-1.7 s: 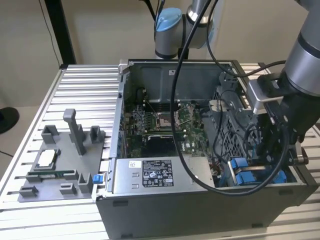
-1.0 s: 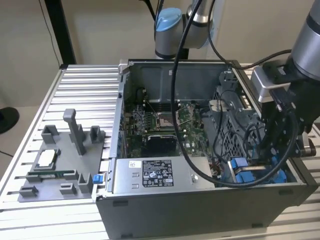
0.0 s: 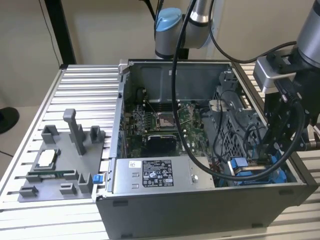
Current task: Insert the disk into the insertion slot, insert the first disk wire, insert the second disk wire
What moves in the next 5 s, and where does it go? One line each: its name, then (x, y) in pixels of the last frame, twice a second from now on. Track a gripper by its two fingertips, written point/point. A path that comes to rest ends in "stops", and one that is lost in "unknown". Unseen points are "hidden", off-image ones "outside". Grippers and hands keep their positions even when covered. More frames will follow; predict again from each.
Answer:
black two-finger gripper: (262, 146)/(263, 149) (262, 146)/(263, 149) (262, 146)/(264, 149) (267, 144)/(269, 147) (272, 142)/(274, 145) (275, 141)/(277, 144) (275, 140)/(278, 144) (275, 139)/(279, 147) (274, 137)/(282, 154) stops

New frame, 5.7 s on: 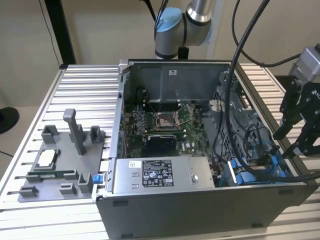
black two-finger gripper: (274, 137)/(283, 157) (272, 139)/(281, 157) (271, 139)/(280, 158) (271, 140)/(280, 158) (274, 144)/(279, 153) (274, 145)/(279, 152) (274, 145)/(279, 152) (274, 145)/(279, 152) (273, 146)/(277, 152) (273, 149)/(274, 152) (273, 149)/(274, 152)

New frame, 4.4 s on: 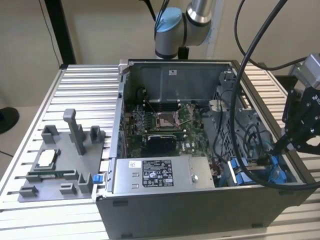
black two-finger gripper: (273, 149)/(274, 152) (273, 149)/(274, 152) (273, 149)/(274, 152) (273, 148)/(275, 152) (273, 143)/(275, 149) (272, 142)/(275, 148) (272, 141)/(274, 147) (272, 141)/(274, 148) (271, 144)/(273, 150) stops

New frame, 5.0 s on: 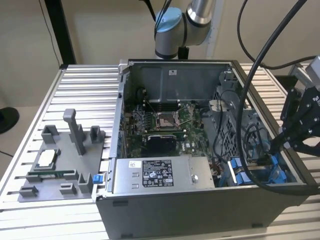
black disk cable with connector: (258, 141) (258, 141) (258, 140) (257, 140) (257, 138) (257, 136) (254, 136) (251, 135) (251, 136) stops
black two-finger gripper: (270, 146)/(271, 151) (268, 146)/(271, 151) (267, 146)/(270, 151) (266, 146)/(269, 151) (266, 143)/(268, 148) (266, 139)/(268, 144) (261, 138)/(264, 143) (256, 137)/(258, 143) (258, 139)/(261, 145) (257, 140)/(259, 146) (255, 141)/(258, 146)

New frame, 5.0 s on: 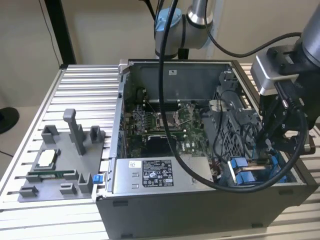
black two-finger gripper: (255, 141)/(258, 146) (254, 143)/(257, 148) (254, 144)/(256, 150) (253, 146)/(256, 151) (252, 148)/(255, 153) (252, 149)/(254, 154) stops

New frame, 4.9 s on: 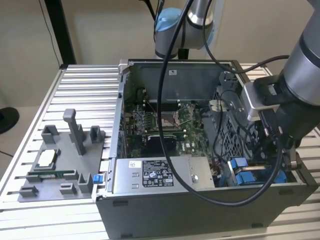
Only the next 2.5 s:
black two-finger gripper: (251, 151)/(254, 155) (251, 151)/(254, 156) (251, 152)/(254, 157) (251, 152)/(254, 157) (253, 148)/(256, 153) (256, 143)/(258, 148)

